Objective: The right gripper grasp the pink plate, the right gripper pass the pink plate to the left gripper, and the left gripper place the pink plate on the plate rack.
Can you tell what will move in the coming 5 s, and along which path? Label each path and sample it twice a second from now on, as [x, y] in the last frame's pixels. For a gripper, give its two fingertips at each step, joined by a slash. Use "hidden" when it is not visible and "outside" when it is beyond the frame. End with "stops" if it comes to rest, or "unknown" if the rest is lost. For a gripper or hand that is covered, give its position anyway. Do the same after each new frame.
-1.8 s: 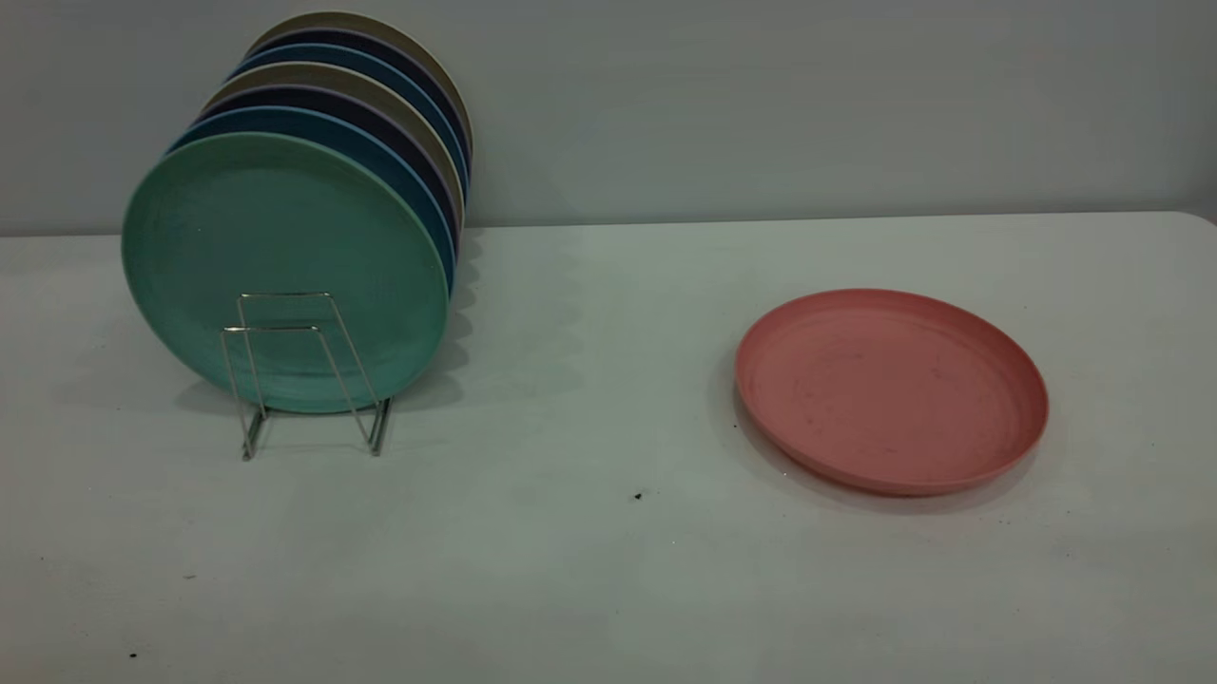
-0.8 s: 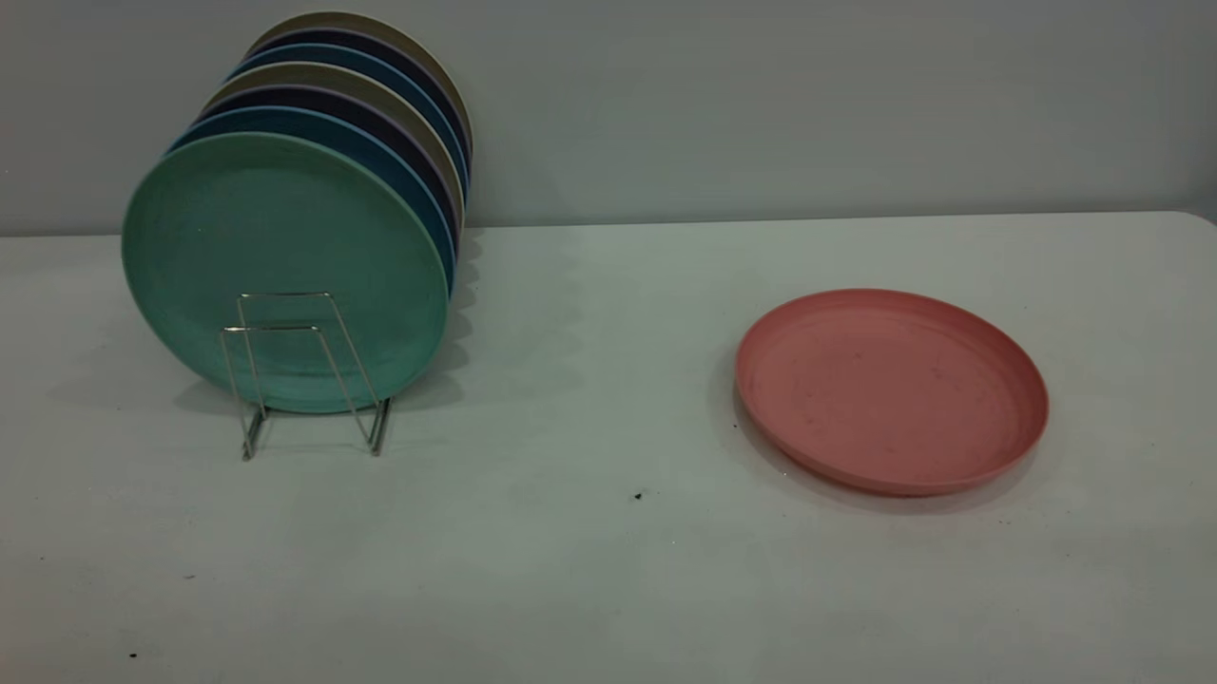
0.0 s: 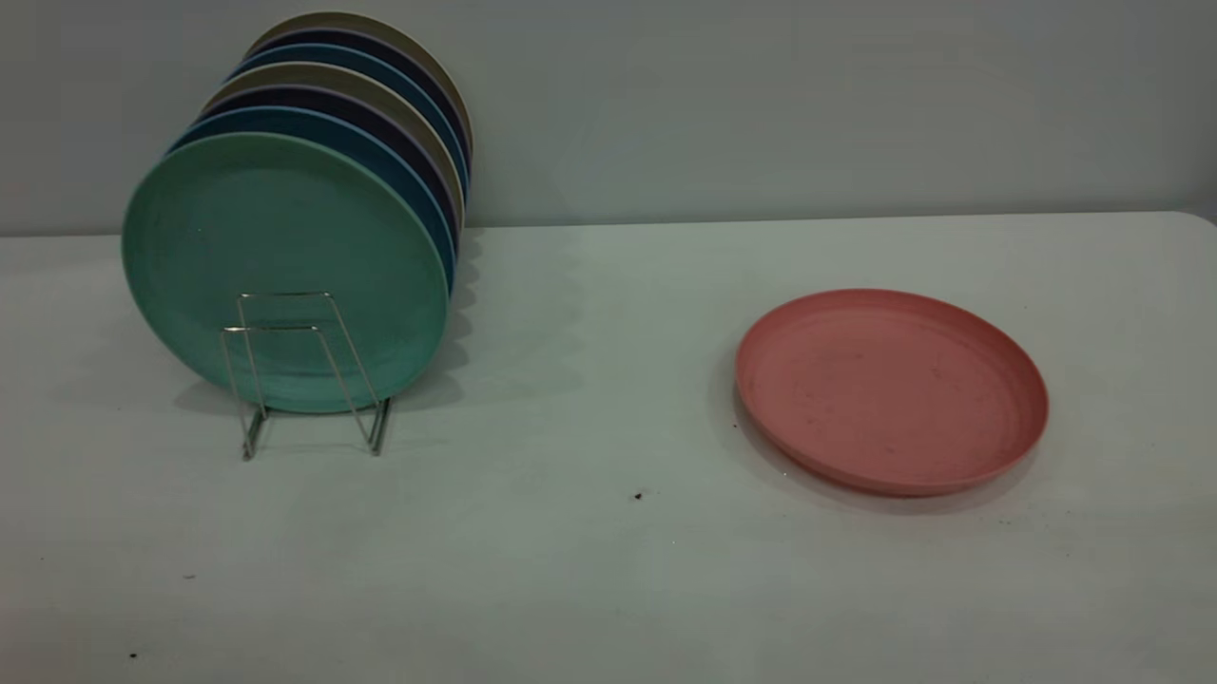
pink plate: [892, 391] [892, 391] [892, 391] [892, 391] [892, 391] [877, 390] [811, 380] [701, 350] [659, 324] [656, 312] [494, 222]
robot's left gripper: outside outside outside/[59, 36] [358, 162]/[426, 161] [457, 240]/[524, 248] [458, 238]/[526, 246] [459, 228]/[528, 235] [479, 250]/[550, 249] [526, 293]/[561, 288] [541, 285]/[550, 284] [414, 138]/[419, 142]
robot's right gripper: outside outside outside [1078, 299]/[1148, 326] [1030, 381]/[1082, 418] [981, 412]/[1020, 450] [948, 430]/[949, 432] [821, 389]/[822, 390] [792, 371]/[793, 372] [786, 310]/[799, 329] outside

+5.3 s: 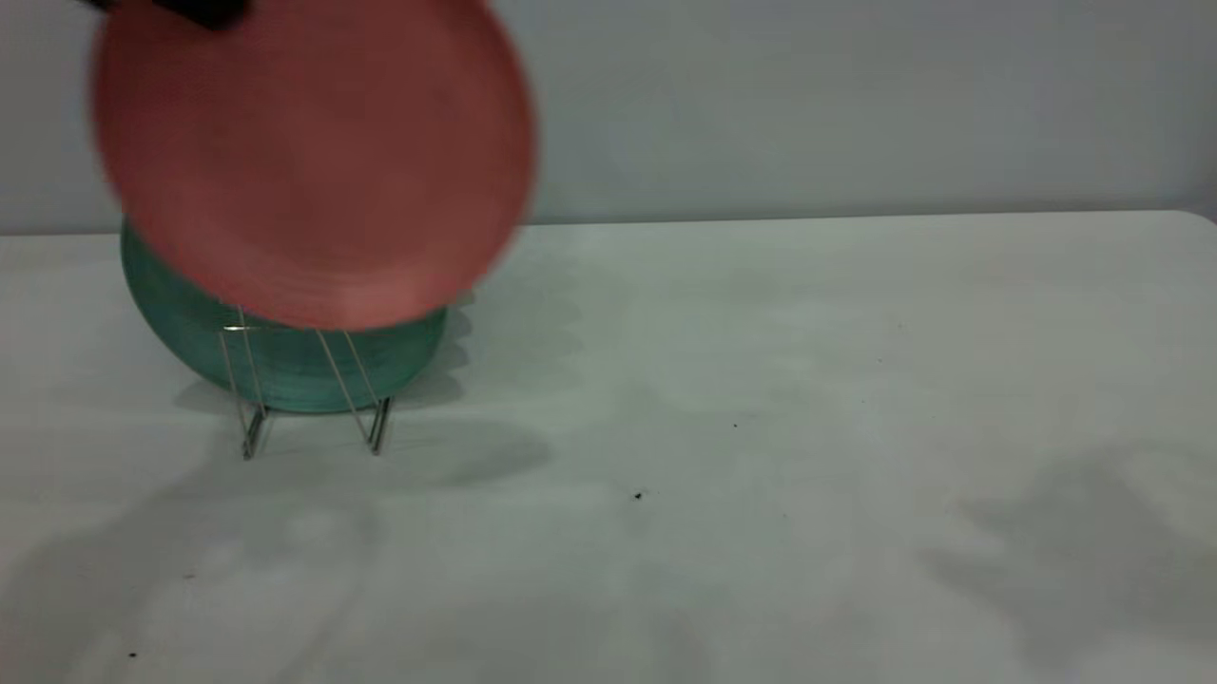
pink plate: [314, 129] [197, 145] [209, 167] [220, 190] [234, 227] [252, 282] [261, 307] stops
robot's left gripper: outside/[239, 6] outside outside [183, 42]/[182, 52] [196, 85]/[192, 107] [174, 63]/[171, 114] outside outside outside outside outside

